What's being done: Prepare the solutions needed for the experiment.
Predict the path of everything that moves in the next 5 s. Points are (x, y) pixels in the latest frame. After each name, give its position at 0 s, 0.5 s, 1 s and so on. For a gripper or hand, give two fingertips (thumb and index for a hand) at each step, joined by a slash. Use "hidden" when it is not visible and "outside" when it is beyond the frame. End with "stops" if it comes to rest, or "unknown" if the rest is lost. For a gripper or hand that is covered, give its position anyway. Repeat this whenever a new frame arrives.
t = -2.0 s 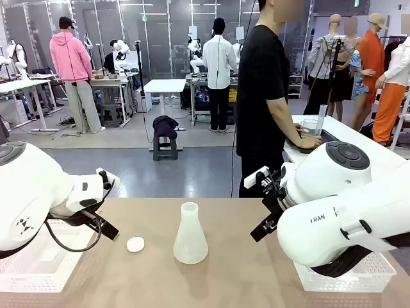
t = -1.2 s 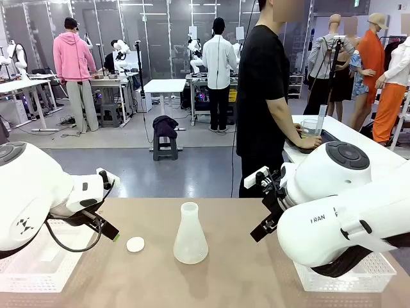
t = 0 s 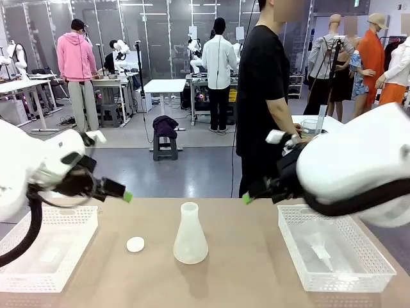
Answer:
clear graduated cylinder: (320, 124) (320, 124) (308, 123) (296, 122) (274, 122) (243, 123) (222, 126) (207, 129) (174, 145) (153, 154) (147, 158)
clear plastic beaker with handle: (310, 131) (310, 131) (307, 129) (304, 126) (290, 125) (267, 127) (251, 130) (242, 137) (221, 154) (208, 160) (206, 163)
hand on the left: (317, 137)/(322, 141) (317, 137)/(322, 141) (307, 134)/(311, 139) (297, 131)/(300, 137) (276, 130)/(279, 135) (246, 131)/(247, 137) (225, 134)/(223, 140) (211, 138)/(207, 146) (178, 155)/(172, 162) (159, 164)/(154, 173) (155, 169)/(149, 177)
hand on the right: (300, 126)/(302, 131) (301, 124)/(304, 130) (297, 123)/(300, 128) (292, 121)/(296, 126) (281, 119)/(285, 124) (265, 120)/(268, 125) (258, 124)/(257, 130) (252, 130)/(250, 137) (231, 144)/(226, 150) (219, 150)/(213, 154) (217, 152)/(210, 156)
robot's left gripper: (130, 201)/(107, 199) (115, 163)/(101, 180) (105, 156)/(105, 185) (116, 162)/(118, 193) stops
robot's right gripper: (270, 203)/(244, 202) (270, 186)/(254, 162) (262, 193)/(256, 161) (258, 196)/(252, 165) (259, 197)/(252, 166) (261, 198)/(253, 168) (296, 197)/(278, 185) (306, 184)/(297, 191) (307, 182)/(298, 190) (308, 178)/(311, 193) (308, 185)/(321, 199)

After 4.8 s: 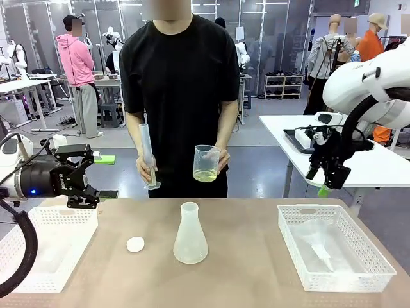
clear plastic funnel: (315, 241) (315, 241) (315, 241) (315, 241) (315, 241) (315, 241) (315, 243) (315, 243) (316, 229) (317, 206) (321, 176)
clear graduated cylinder: (148, 157) (144, 161) (142, 163) (142, 164) (147, 164) (154, 163) (158, 163) (162, 164) stops
clear plastic beaker with handle: (206, 163) (206, 163) (207, 161) (209, 161) (208, 165) (206, 169) (209, 169) (213, 169) stops
hand on the left: (156, 167)/(151, 176) (153, 172)/(148, 180) (151, 174)/(146, 182) (151, 174)/(147, 183) (156, 174)/(151, 183) (162, 173)/(157, 182) (166, 173)/(161, 180) (170, 174)/(166, 182) (170, 171)/(165, 180) stops
robot's right gripper: (309, 181)/(320, 197) (309, 189)/(323, 203) (307, 204)/(322, 216) (309, 217)/(324, 228) (314, 228)/(329, 240) (315, 235)/(326, 244) (316, 240)/(321, 243) (318, 241)/(319, 241) (318, 234)/(319, 235) (321, 206)/(322, 207) (321, 170)/(321, 171)

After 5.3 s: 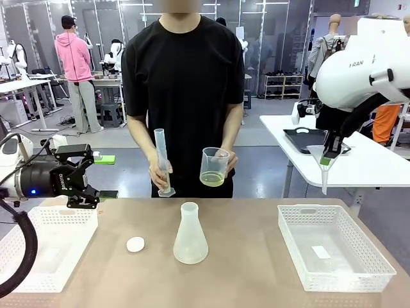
clear plastic funnel: (324, 165) (325, 165) (325, 165) (318, 164) (279, 163) (228, 161) (215, 167) (205, 168) (188, 171) (184, 175) (183, 178)
robot's right gripper: (324, 163)/(324, 164) (326, 162)/(326, 164) (326, 163)/(326, 164) (324, 163)/(324, 164) (275, 162)/(275, 164) (234, 164)/(235, 166) (225, 169)/(226, 171) (216, 171)/(217, 173) (192, 174)/(193, 176) (189, 177)/(190, 179) (188, 180)/(189, 182)

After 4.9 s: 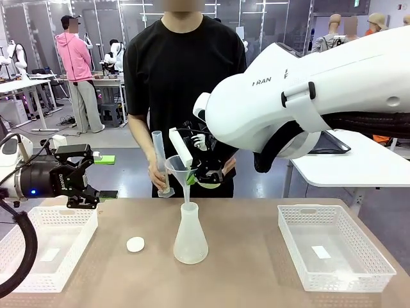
clear plastic funnel: (183, 178) (184, 180) (185, 187) (186, 195) (187, 202) stops
clear graduated cylinder: (161, 164) (161, 164) (161, 165) (160, 166) (159, 167) (158, 167) (157, 167) (157, 167) (157, 167) (150, 156) (147, 173)
clear plastic beaker with handle: (211, 169) (211, 169) (211, 168) hidden hidden hidden hidden hidden (215, 167) (220, 151) (218, 164)
hand on the left: (170, 172)/(165, 181) (170, 172)/(165, 182) (170, 173)/(165, 182) (169, 173)/(163, 183) (167, 174)/(161, 183) (166, 175)/(160, 184) (165, 175)/(159, 184) (165, 175)/(158, 184) (165, 175)/(158, 184) (149, 158)/(150, 173) (147, 167)/(141, 182)
hand on the right: (221, 153)/(214, 157) (221, 153)/(214, 157) (221, 153)/(214, 157) (221, 153)/(214, 157) (221, 153)/(214, 157) (221, 153)/(214, 157) (221, 153)/(214, 157) (222, 153)/(215, 157) (224, 151)/(217, 155) (233, 133)/(223, 139) (226, 140)/(218, 148)
robot's right gripper: (188, 180)/(189, 182) (190, 183)/(190, 185) (189, 189)/(190, 191) (191, 194)/(193, 197) (190, 191)/(196, 204) (192, 189)/(200, 204) (191, 189)/(199, 205) (191, 188)/(198, 204) (198, 156)/(206, 173) (274, 154)/(275, 168) (300, 170)/(298, 181)

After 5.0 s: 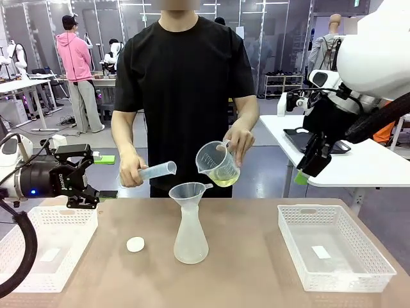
clear graduated cylinder: (147, 173) (147, 176) (148, 174) (148, 171) (148, 170) (148, 168) (148, 167) (149, 166) (150, 165) (152, 163) (159, 158)
clear plastic beaker with handle: (218, 164) (216, 166) (214, 164) (213, 164) (213, 164) (213, 164) (212, 164) (211, 165) (208, 166) (207, 161) (208, 153)
hand on the left: (147, 167)/(141, 182) (149, 169)/(140, 183) (150, 167)/(138, 178) (149, 164)/(138, 176) (150, 162)/(138, 173) (151, 161)/(138, 171) (152, 161)/(137, 170) (153, 159)/(138, 168) (155, 158)/(139, 165) (155, 156)/(143, 168) (158, 153)/(157, 171)
hand on the right: (226, 140)/(218, 148) (218, 141)/(224, 151) (213, 140)/(220, 148) (211, 139)/(217, 147) (208, 139)/(214, 147) (205, 138)/(211, 147) (200, 138)/(207, 147) (196, 140)/(203, 148) (192, 142)/(199, 149) (197, 136)/(201, 143) (215, 132)/(208, 139)
robot's right gripper: (300, 170)/(298, 181) (302, 172)/(299, 183) (352, 213)/(339, 211) (312, 196)/(306, 177) (289, 190)/(286, 168) stops

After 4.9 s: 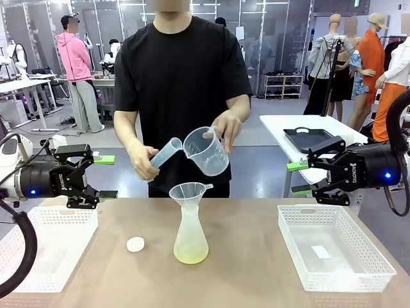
clear graduated cylinder: (161, 158) (151, 159) (153, 162) (160, 163) (178, 161) (232, 156) (293, 188) (301, 203) stops
clear plastic beaker with handle: (206, 151) (215, 163) (221, 163) (228, 166) (251, 167) (303, 176) (331, 210) (331, 221) stops
hand on the left: (158, 151)/(158, 171) (158, 162)/(154, 172) (161, 166)/(155, 172) (167, 168)/(162, 172) (184, 165)/(181, 170) (236, 157)/(238, 164) (295, 182)/(297, 188) (294, 195)/(298, 201) (255, 191)/(266, 190) (214, 193)/(218, 197) (172, 195)/(169, 204)
hand on the right: (213, 128)/(206, 136) (221, 147)/(213, 152) (223, 146)/(224, 151) (226, 147)/(231, 152) (244, 149)/(252, 153) (292, 155)/(301, 160) (323, 186)/(335, 192) (325, 194)/(337, 200) (315, 186)/(329, 194) (279, 184)/(288, 192) (244, 183)/(247, 189)
robot's right gripper: (291, 190)/(287, 169) (291, 190)/(287, 169) (291, 190)/(287, 169) (291, 190)/(287, 169) (274, 185)/(270, 166) (224, 179)/(213, 170) (206, 174)/(193, 170) (208, 174)/(196, 169) (210, 166)/(198, 164) (203, 166)/(192, 167) (205, 169)/(194, 171)

